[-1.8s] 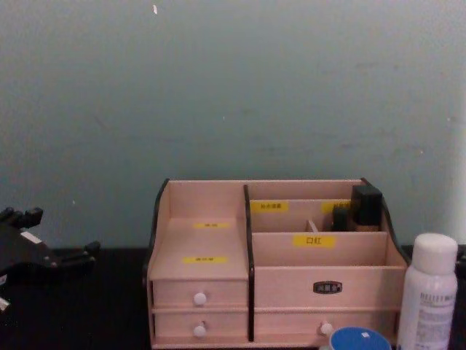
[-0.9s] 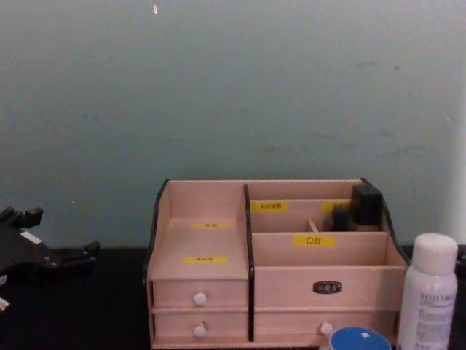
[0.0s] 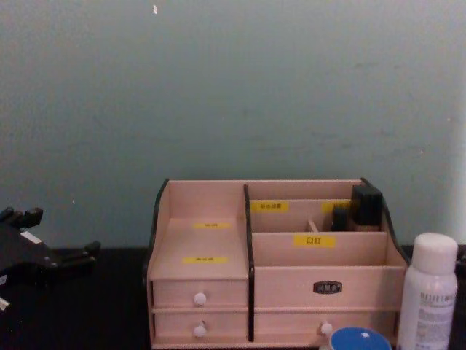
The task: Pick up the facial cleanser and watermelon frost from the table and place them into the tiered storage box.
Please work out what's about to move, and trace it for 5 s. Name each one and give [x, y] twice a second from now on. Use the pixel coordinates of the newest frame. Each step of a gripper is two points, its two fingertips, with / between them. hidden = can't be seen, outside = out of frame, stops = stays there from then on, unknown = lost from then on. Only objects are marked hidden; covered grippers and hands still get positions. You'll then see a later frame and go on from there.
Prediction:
white spray bottle: [427, 305] [427, 305] [427, 305] [427, 305] [427, 305] [427, 305] [429, 304] [430, 304] [432, 302] [435, 261] [405, 208]
robot's right gripper: [454, 252]/outside [463, 266]/outside outside [438, 313]/outside [406, 298]/[458, 270] [395, 293]/[446, 270] [391, 301]/[440, 276] [394, 297]/[436, 277] [400, 294]/[430, 280] [409, 254]/[438, 241] [375, 190]/[402, 178]

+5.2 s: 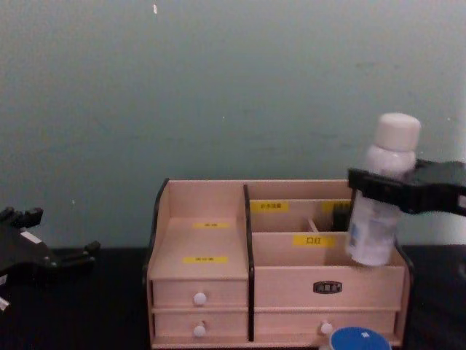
white spray bottle: [384, 190] [344, 160] [319, 155] [307, 162] [301, 170] [296, 179] [294, 193] [293, 200] [290, 207] stops
robot's right gripper: [355, 176]/[382, 165] [315, 147]/[341, 137] [293, 140]/[318, 132] [284, 151]/[308, 143] [279, 163]/[303, 155] [272, 168]/[296, 159] [269, 186]/[292, 175] [270, 192]/[294, 181] [266, 194]/[298, 179] [263, 194]/[302, 176] [273, 190]/[313, 172]

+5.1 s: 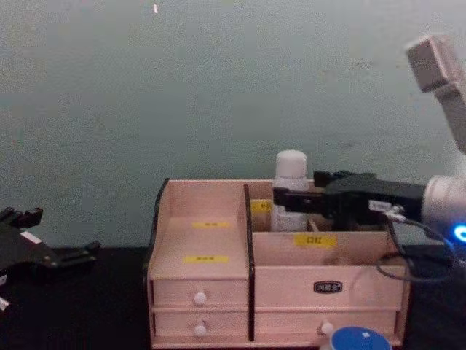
clear jar with blue lid: [357, 346] [357, 346] [357, 346] [357, 346] [357, 346] [357, 346] [357, 346] [357, 346] [350, 339] [334, 311] [301, 255]
robot's right gripper: [279, 196]/[318, 179] [306, 227]/[344, 203] [328, 291]/[360, 257] [353, 339]/[383, 297] outside/[388, 324] outside/[383, 331] outside/[380, 332] outside/[377, 336] outside/[375, 336] [333, 316]/[355, 286] [299, 251]/[320, 225]

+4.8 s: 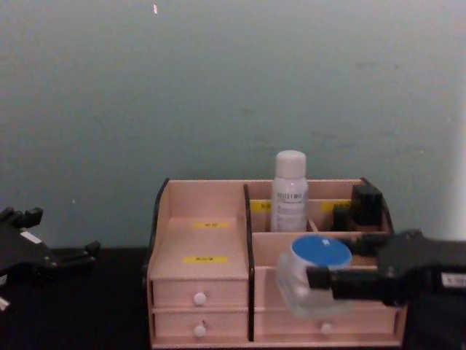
clear jar with blue lid: [315, 276] [279, 224] [242, 198] [222, 206] [210, 216] [208, 224] [208, 227] [208, 230] stops
robot's right gripper: [312, 272]/[333, 245] [274, 221]/[296, 197] [234, 193]/[257, 173] [206, 200]/[230, 180] [199, 212]/[224, 193] [198, 223]/[222, 204] [197, 223]/[223, 202] [194, 226]/[228, 198] [196, 173]/[232, 150] [263, 120]/[303, 100] [366, 131]/[414, 113]

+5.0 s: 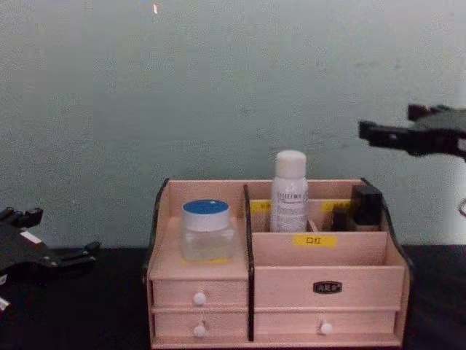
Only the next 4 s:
robot's right gripper: [366, 131]/[414, 113] [423, 187]/outside [431, 243]/outside [429, 251]/outside stops

